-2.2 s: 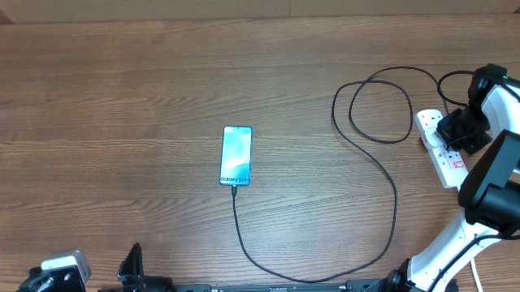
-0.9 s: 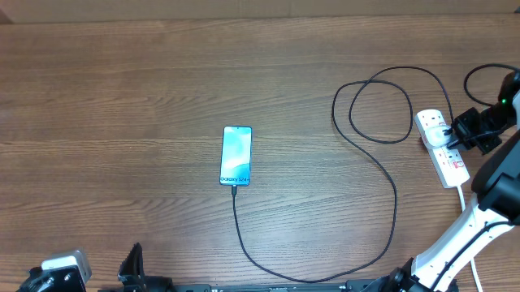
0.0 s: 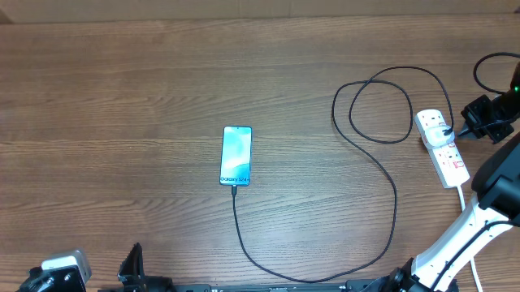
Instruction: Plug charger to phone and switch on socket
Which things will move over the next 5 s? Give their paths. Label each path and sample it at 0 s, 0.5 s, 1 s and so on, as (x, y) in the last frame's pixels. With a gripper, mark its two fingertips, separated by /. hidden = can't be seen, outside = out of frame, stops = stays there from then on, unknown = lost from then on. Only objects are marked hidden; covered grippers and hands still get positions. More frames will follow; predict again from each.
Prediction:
robot's left gripper: (77, 256)/(137, 246) (77, 256)/(137, 246) (77, 256)/(137, 246) (76, 257)/(136, 246) (65, 289)/(126, 276) outside outside (61, 273)/(116, 259) (110, 188)/(145, 171) (125, 184)/(154, 165) (119, 182)/(157, 167)
robot's right gripper: (461, 137)/(461, 137) (453, 146)/(453, 146) (450, 147)/(450, 147) (453, 141)/(453, 141) outside outside outside outside outside outside outside

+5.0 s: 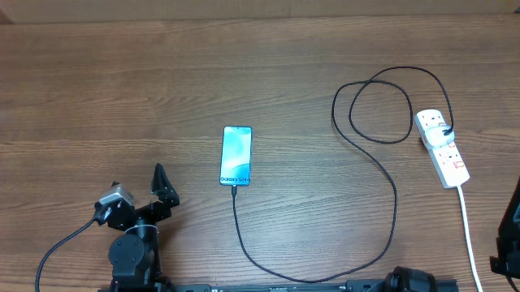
robot's left gripper: (119, 182)/(157, 167) (120, 184)/(159, 170) (118, 184)/(158, 169) (114, 183)/(154, 167) (114, 183)/(154, 167) (113, 182)/(155, 168) (123, 176)/(168, 171) stops

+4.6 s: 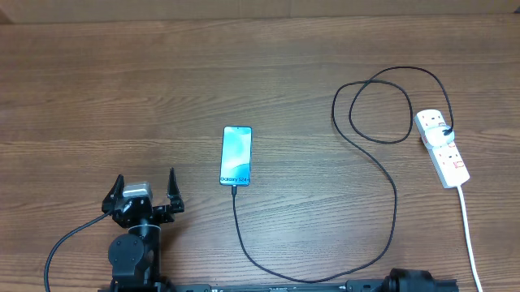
robot's right gripper: outside outside outside outside outside (427, 176)/(479, 168) (404, 153)/(442, 159) (410, 153)/(444, 164) (406, 157)/(439, 172) stops

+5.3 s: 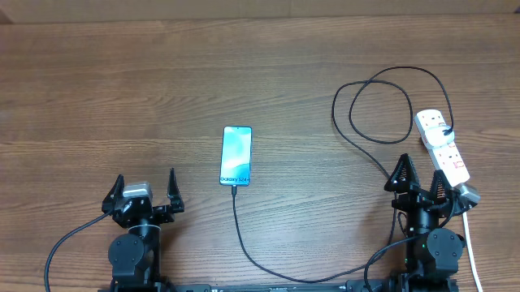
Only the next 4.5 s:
robot's right gripper: (405, 157)/(438, 172) (394, 159)/(435, 168) (390, 160)/(432, 166) (386, 162)/(430, 165) (379, 163)/(424, 163) stops

